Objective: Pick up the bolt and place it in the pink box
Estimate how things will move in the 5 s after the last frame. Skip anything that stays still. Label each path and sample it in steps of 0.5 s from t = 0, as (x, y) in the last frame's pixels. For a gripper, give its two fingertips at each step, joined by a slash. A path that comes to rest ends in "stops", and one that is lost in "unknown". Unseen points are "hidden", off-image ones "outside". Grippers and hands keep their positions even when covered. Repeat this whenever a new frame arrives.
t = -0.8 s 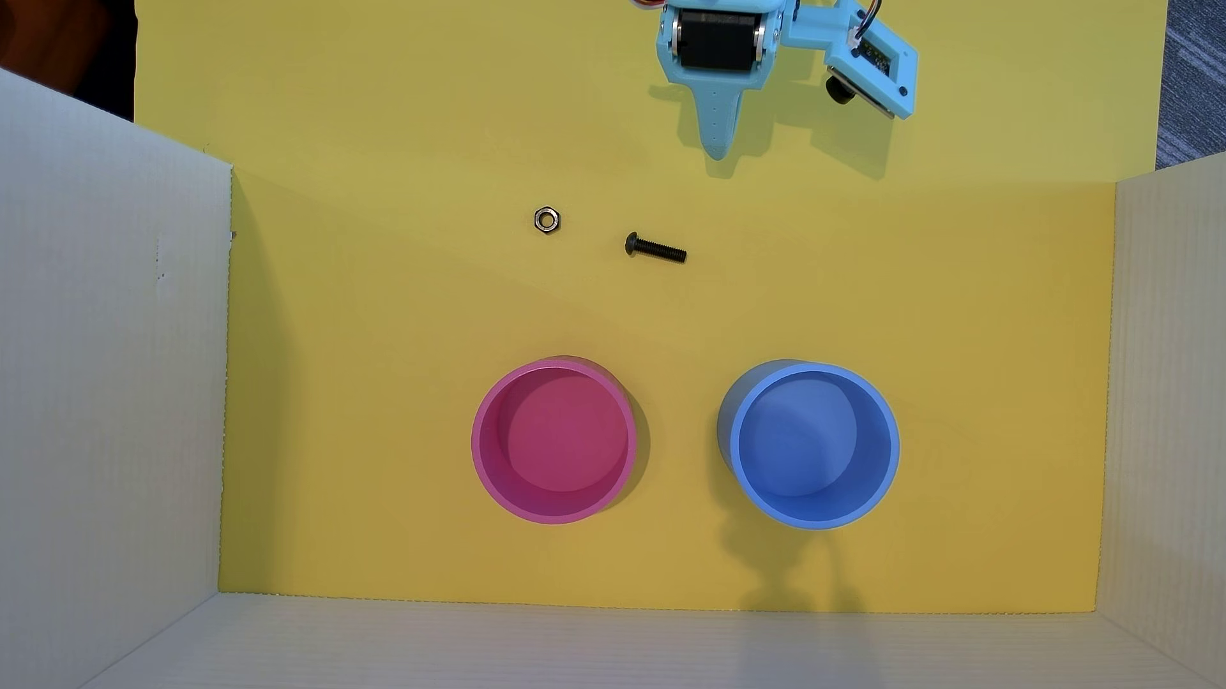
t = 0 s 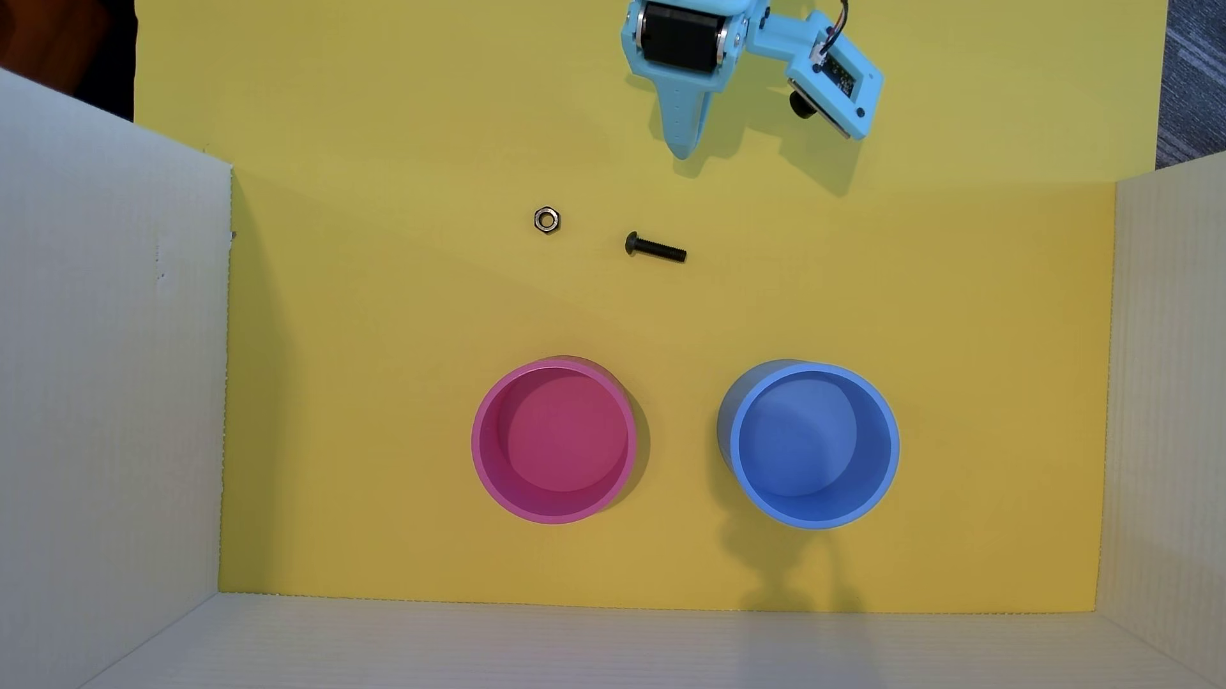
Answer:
gripper: (678, 140)/(678, 141) (658, 148)/(658, 149) (674, 137)/(674, 138) (662, 166)/(661, 168) (658, 157)/(658, 165) (676, 169)/(676, 197) (671, 197)/(670, 243) (668, 202)/(666, 249) (667, 205)/(664, 251) (667, 206)/(667, 212) (665, 219)/(665, 224)

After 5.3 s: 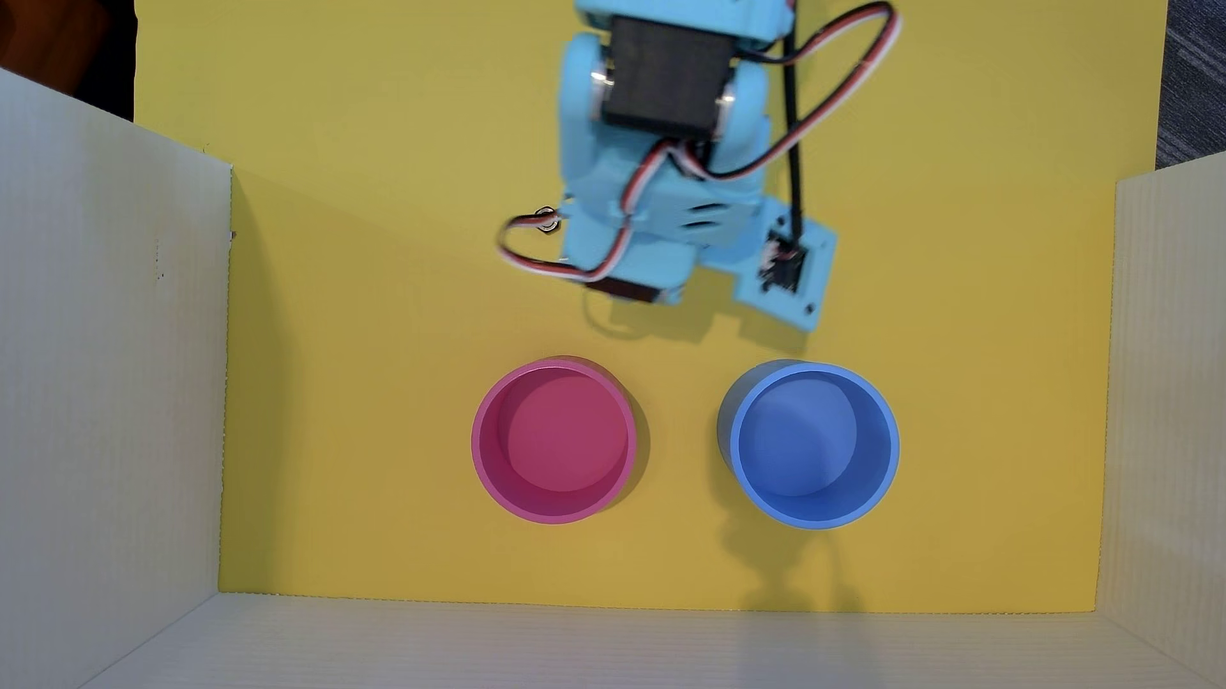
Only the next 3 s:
gripper: (638, 251)/(637, 256) (592, 365)/(591, 372) (588, 393)/(577, 450) (708, 333)/(708, 336) (696, 238)/(696, 239) (699, 207)/(700, 208) (721, 125)/(721, 126)

